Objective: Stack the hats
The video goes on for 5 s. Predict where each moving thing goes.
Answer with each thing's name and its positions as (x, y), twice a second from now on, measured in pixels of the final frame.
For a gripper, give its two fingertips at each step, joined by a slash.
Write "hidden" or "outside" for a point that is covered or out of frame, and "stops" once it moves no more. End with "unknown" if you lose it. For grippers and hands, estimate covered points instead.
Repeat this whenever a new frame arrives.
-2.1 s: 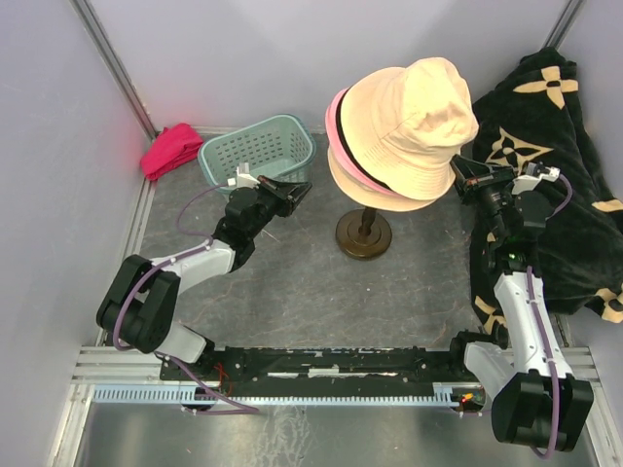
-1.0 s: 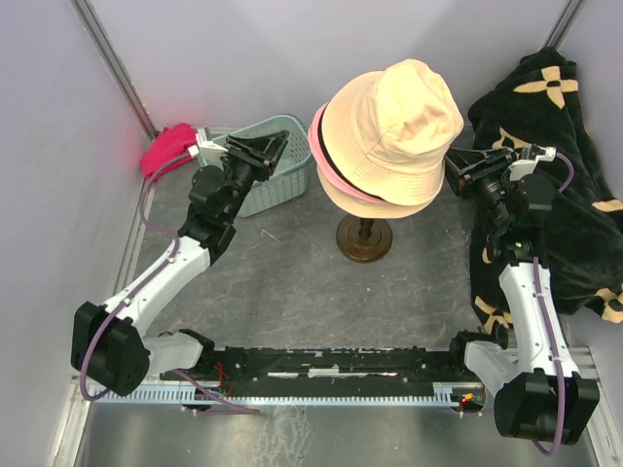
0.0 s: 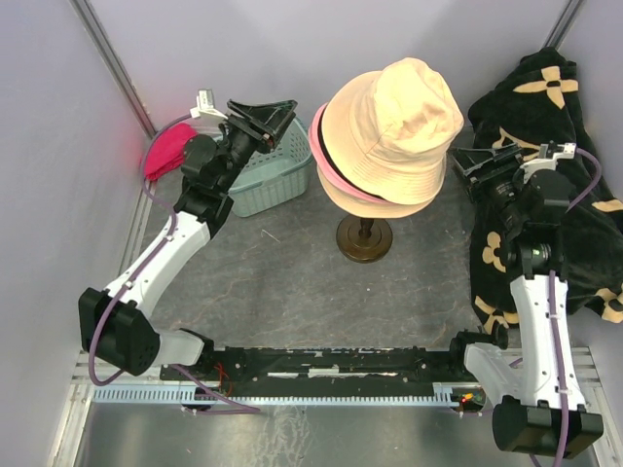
peach bucket hat: (391, 133) (391, 133) (391, 133) (393, 133) (392, 142) (389, 152) stops
pink bucket hat: (377, 140) (377, 140) (377, 140) (379, 140) (381, 148) (381, 156) stops
beige bucket hat: (380, 160) (380, 160) (380, 160) (380, 160) (382, 167) (383, 174) stops
robot's left gripper: (293, 111)/(294, 102) (292, 89)/(292, 81) (328, 98)/(329, 90) (344, 102)/(345, 95) (347, 101)/(350, 93) (360, 94)/(362, 86) (355, 95)/(358, 87) (311, 95)/(314, 86) (315, 104)/(316, 95) (319, 115)/(318, 107) (321, 122)/(317, 115)
robot's right gripper: (452, 150)/(456, 165) (476, 133)/(483, 146) (460, 97)/(465, 107) (438, 76)/(439, 85) (422, 98)/(423, 105) (436, 122)/(437, 129) (442, 130)/(445, 141) (452, 123)/(453, 137) (454, 118)/(454, 131) (454, 115)/(451, 126) (454, 113)/(450, 122)

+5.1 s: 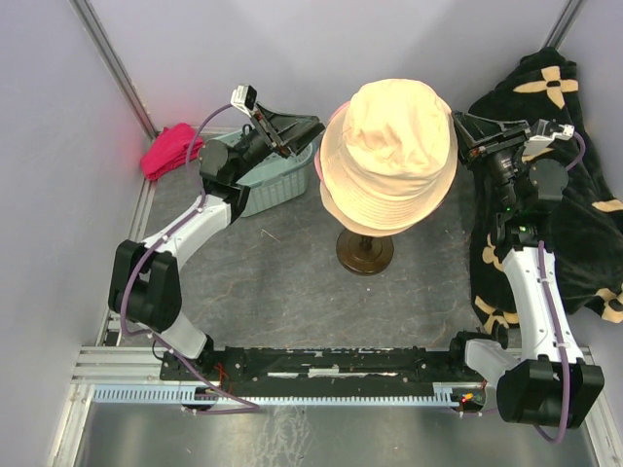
robot's left gripper: (322, 124)/(318, 118) (325, 131)/(320, 126) (326, 134)/(321, 129) (326, 135)/(321, 131) (331, 139)/(327, 135) (338, 137)/(338, 137) (338, 136)/(338, 136) (338, 135)/(338, 135) (338, 135)/(338, 135) (338, 137)/(338, 137) (335, 142)/(335, 142)
robot's right gripper: (453, 113)/(449, 121) (452, 113)/(448, 121) (451, 114)/(447, 122) (451, 114)/(447, 122) (450, 114)/(447, 122) (450, 114)/(447, 122) (455, 115)/(450, 125) (452, 116)/(448, 123) (449, 113)/(447, 116) (445, 122)/(445, 122) (445, 128)/(445, 128)

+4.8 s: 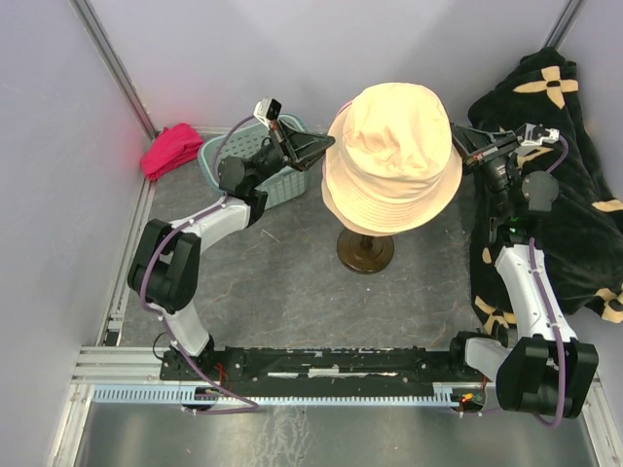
teal plastic basket: (255, 163) (255, 162) (255, 162) (255, 162) (255, 162) (255, 162) (256, 161) (257, 159) (251, 153) (243, 146) (237, 141)
robot's left gripper: (336, 140)/(336, 140) (336, 142)/(336, 142) (337, 144)/(337, 144) (339, 145)/(339, 145) (339, 146)/(339, 146) (339, 146)/(339, 146) (338, 148)/(338, 148) (341, 215)/(341, 215) (341, 212)/(341, 212) (331, 176)/(332, 174) (308, 153)/(311, 148)
robot's right gripper: (446, 125)/(446, 125) (444, 131)/(444, 131) (441, 135)/(441, 135) (441, 137)/(441, 137) (440, 137)/(440, 137) (440, 138)/(440, 138) (439, 138)/(439, 138) (438, 145)/(438, 145) (437, 140)/(437, 140) (433, 131)/(434, 136) (433, 125)/(435, 134)

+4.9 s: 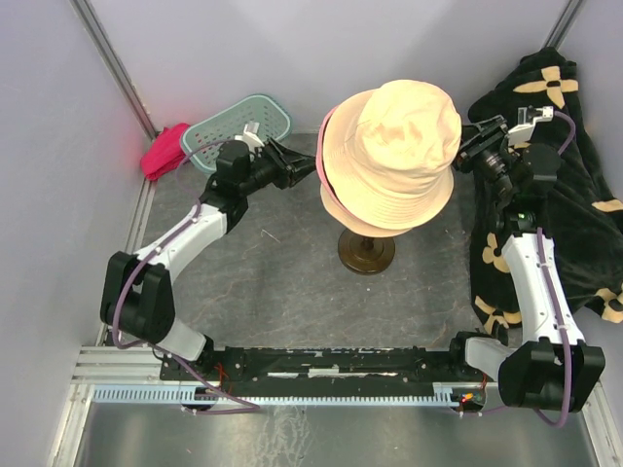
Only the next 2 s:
robot's left gripper: (315, 165)/(318, 160) (299, 132)/(302, 126) (307, 110)/(308, 106) (306, 109)/(308, 105) (291, 97)/(297, 92)
robot's right gripper: (432, 127)/(433, 135) (434, 122)/(436, 132) (441, 117)/(445, 130) (446, 110)/(453, 129) (465, 102)/(478, 123)

